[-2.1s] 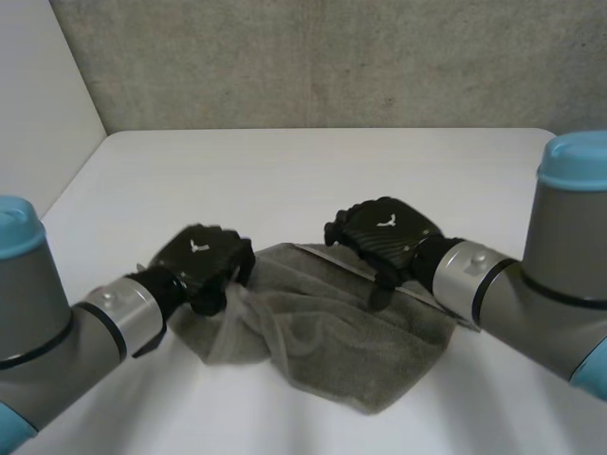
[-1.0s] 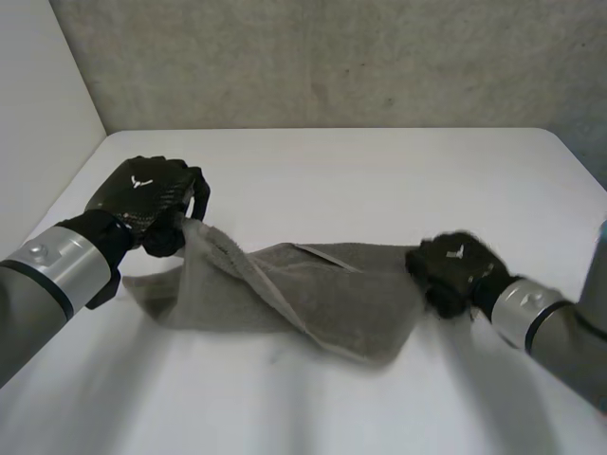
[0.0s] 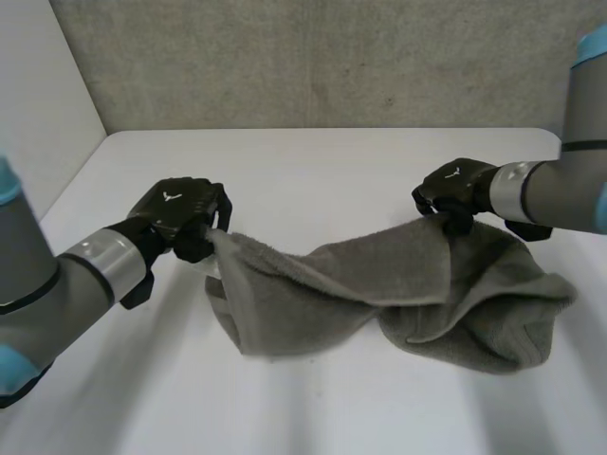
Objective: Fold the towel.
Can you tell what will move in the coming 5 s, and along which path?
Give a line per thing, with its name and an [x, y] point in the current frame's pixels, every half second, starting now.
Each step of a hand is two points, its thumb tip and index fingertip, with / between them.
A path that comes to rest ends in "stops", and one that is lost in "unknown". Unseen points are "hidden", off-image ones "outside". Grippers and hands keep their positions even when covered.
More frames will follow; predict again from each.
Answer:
grey towel: [389, 294] [370, 272] [368, 272] [365, 272] [365, 272] [370, 232] [362, 230] [359, 142] [348, 164] [343, 248] [352, 284]
left hand: [210, 244]/[222, 230] [209, 218]/[218, 203] [204, 220]/[213, 205] [200, 223]/[209, 207] [200, 224]/[209, 209] [157, 131]/[169, 114] [144, 124]/[158, 109] [147, 61]/[161, 49] [163, 162]/[175, 150] [157, 291]/[170, 275] [132, 324]/[146, 306]
right hand: [448, 227]/[425, 212] [448, 221]/[406, 169] [455, 270]/[419, 222] [462, 319]/[432, 276] [462, 298]/[444, 278] [566, 127]/[549, 110] [568, 98]/[555, 82] [539, 47]/[521, 42] [510, 151]/[492, 143] [539, 265]/[520, 251] [593, 282]/[573, 267]

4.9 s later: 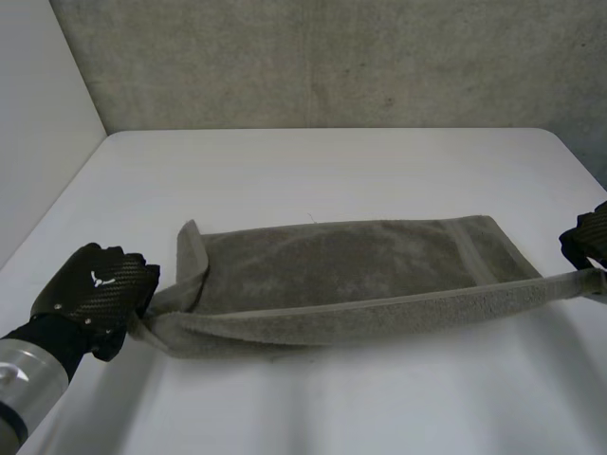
grey towel: [351, 282] [356, 292] [365, 218] [322, 212] [307, 210] [297, 213] [283, 217] [304, 216] [324, 214] [335, 185] [329, 114]
left hand: [130, 328]/[145, 309] [138, 309]/[152, 295] [178, 157]/[191, 140] [170, 227]/[180, 211] [156, 259]/[169, 240] [140, 216]/[154, 191] [130, 194]/[146, 168] [117, 193]/[131, 165] [103, 192]/[117, 163] [97, 152]/[110, 125] [101, 53]/[114, 36]
right hand: [599, 282]/[580, 267] [567, 282]/[544, 266] [533, 120]/[516, 106] [502, 199]/[485, 186] [469, 273]/[442, 227] [385, 277]/[352, 197] [340, 250]/[313, 176] [433, 199]/[409, 145] [525, 147]/[504, 114] [579, 90]/[561, 74] [575, 26]/[559, 21]

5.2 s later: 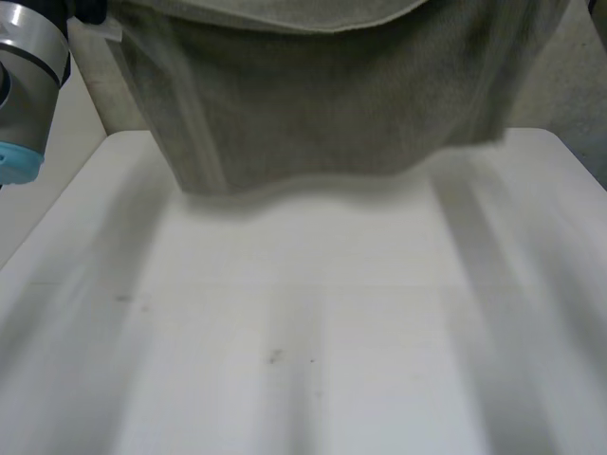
grey towel: [327, 85] [308, 199] [327, 263] [341, 263] [337, 254] [337, 251] [337, 250] [345, 251] [380, 256] [364, 262] [341, 264]
left hand: [102, 13]/[116, 0] [150, 190]/[159, 173] [112, 276]/[124, 260] [134, 246]/[143, 228] [157, 230]/[164, 213] [164, 219]/[170, 178] [158, 233]/[164, 153] [160, 265]/[169, 178] [161, 269]/[169, 181] [159, 272]/[167, 184] [165, 274]/[174, 186]
right hand: [574, 0]/[558, 0] [459, 196]/[441, 177] [529, 286]/[506, 271] [497, 233]/[474, 218] [475, 220]/[451, 199] [477, 204]/[451, 164] [501, 231]/[469, 170] [525, 282]/[501, 244] [549, 204]/[533, 184] [371, 251]/[352, 233] [332, 308]/[305, 270]

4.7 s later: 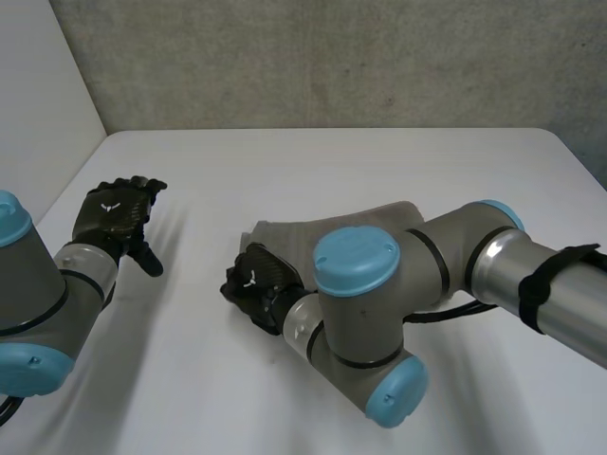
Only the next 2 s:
grey towel: [341, 264] [341, 264] [332, 264] [317, 264] [302, 264]
left hand: [158, 273]/[166, 185] [169, 275]/[180, 187] [172, 268]/[183, 178] [170, 254]/[179, 161] [168, 241]/[176, 144]
right hand: [249, 311]/[229, 294] [387, 307]/[356, 255] [407, 302]/[371, 242] [348, 297]/[311, 246] [288, 291]/[251, 251]

